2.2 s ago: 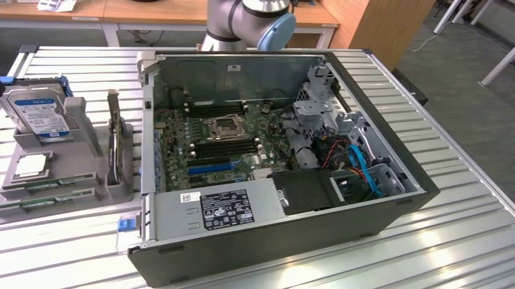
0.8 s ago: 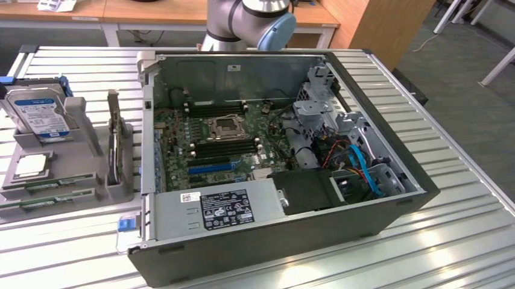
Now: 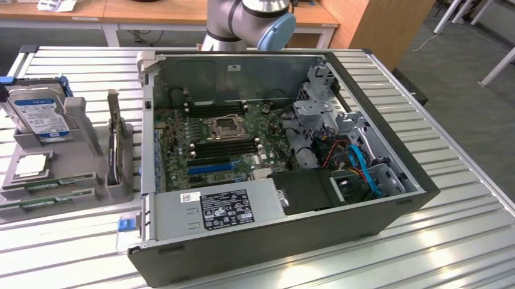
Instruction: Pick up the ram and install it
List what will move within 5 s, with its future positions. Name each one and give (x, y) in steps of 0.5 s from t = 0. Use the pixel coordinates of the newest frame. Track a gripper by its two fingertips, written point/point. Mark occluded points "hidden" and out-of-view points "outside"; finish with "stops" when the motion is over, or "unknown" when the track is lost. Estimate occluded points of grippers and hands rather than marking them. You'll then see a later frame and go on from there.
black robot gripper: (4, 99)/(1, 102) (5, 100)/(1, 104) (5, 102)/(2, 105) (6, 104)/(2, 107) (7, 105)/(3, 109) (8, 107)/(4, 110) (8, 108)/(4, 111) (9, 109)/(5, 112) stops

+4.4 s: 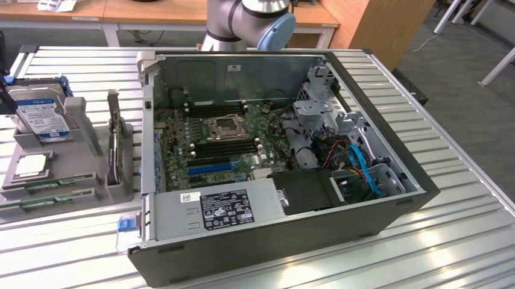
black robot gripper: (10, 111)/(6, 114) (10, 112)/(6, 116) (9, 114)/(5, 117) (9, 115)/(5, 119) (8, 116)/(4, 120) (6, 119)/(3, 122) (5, 123)/(2, 126) (4, 126)/(1, 129) stops

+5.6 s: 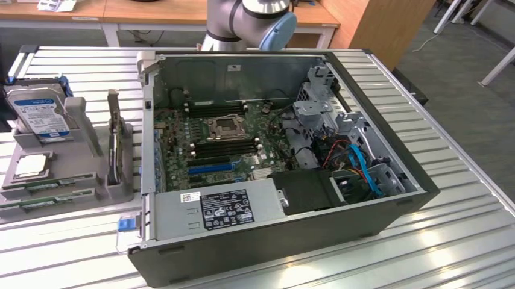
black robot gripper: (6, 128)/(2, 132) (7, 130)/(3, 133) (8, 132)/(4, 135) (9, 134)/(5, 137) (10, 136)/(6, 140) (12, 139)/(8, 142) (13, 141)/(10, 145) (14, 144)/(11, 147) (16, 145)/(13, 149) (17, 147)/(14, 151) (19, 149)/(16, 153)

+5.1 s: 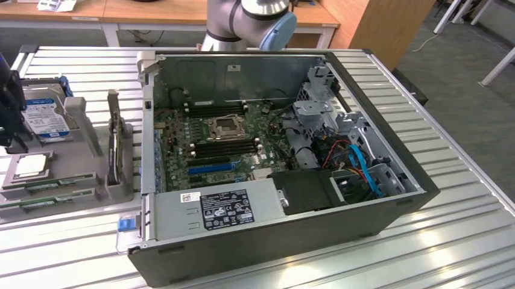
black robot gripper: (19, 149)/(16, 153) (21, 152)/(18, 156) (23, 155)/(20, 159) (25, 157)/(22, 161) (27, 159)/(24, 163) (28, 161)/(26, 165) (30, 163)/(27, 167) (31, 165)/(29, 169) (32, 166)/(30, 170) (34, 168)/(31, 172) (35, 169)/(32, 173)

